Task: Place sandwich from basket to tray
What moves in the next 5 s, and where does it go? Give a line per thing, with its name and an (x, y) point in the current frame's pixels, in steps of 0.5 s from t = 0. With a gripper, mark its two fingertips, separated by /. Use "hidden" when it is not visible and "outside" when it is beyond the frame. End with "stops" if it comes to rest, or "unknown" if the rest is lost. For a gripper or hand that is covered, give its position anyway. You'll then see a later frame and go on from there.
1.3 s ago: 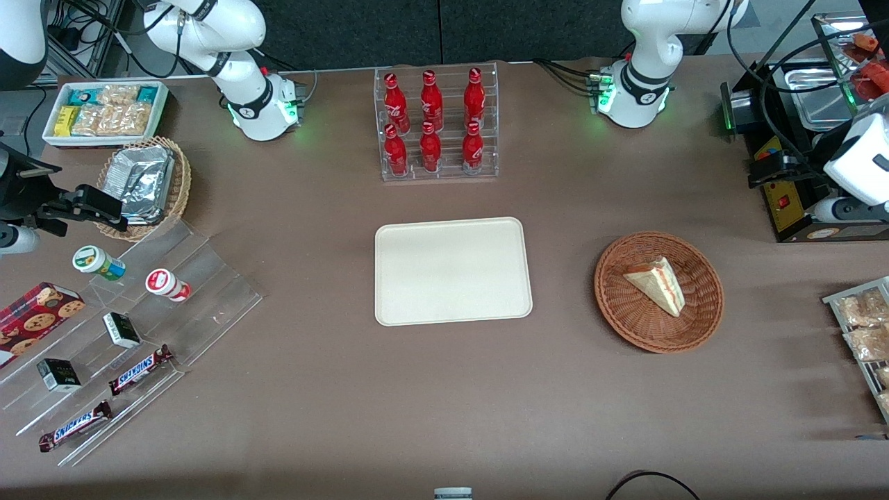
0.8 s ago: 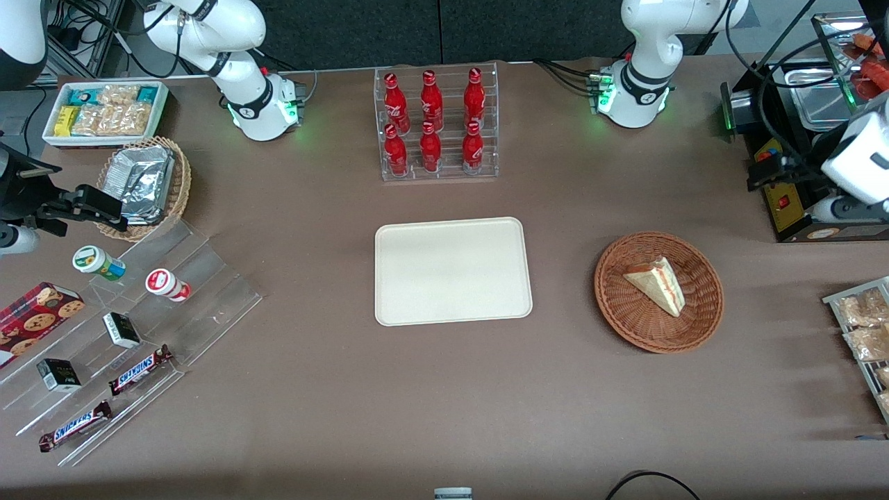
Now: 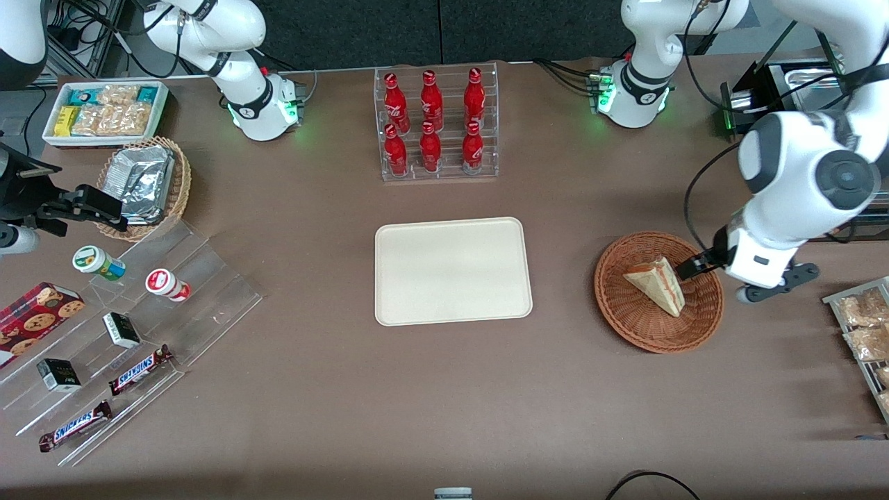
triangular sandwich: (658, 285) (658, 285) (658, 285) (658, 285) (660, 289) (659, 286) (625, 284) (543, 283) (484, 277) (457, 269) (454, 268)
gripper: (683, 276)/(723, 260) (654, 283)/(686, 264) (648, 285)/(678, 263) (641, 284)/(667, 264) (651, 283)/(661, 275) (675, 276)/(682, 271) (625, 267)/(634, 262) (532, 268)/(540, 266) (473, 260)/(481, 259) (452, 253)/(458, 253) (451, 255)/(457, 255)

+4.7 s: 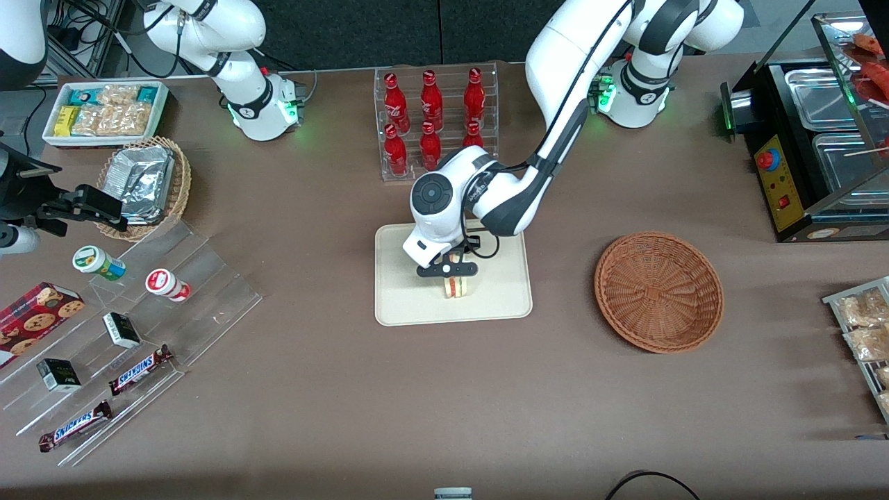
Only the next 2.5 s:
gripper: (451, 255)/(457, 255) (445, 254)/(460, 254) (438, 262)/(476, 258) (521, 264)/(566, 253) (620, 245)/(671, 237) (716, 215)/(771, 214)

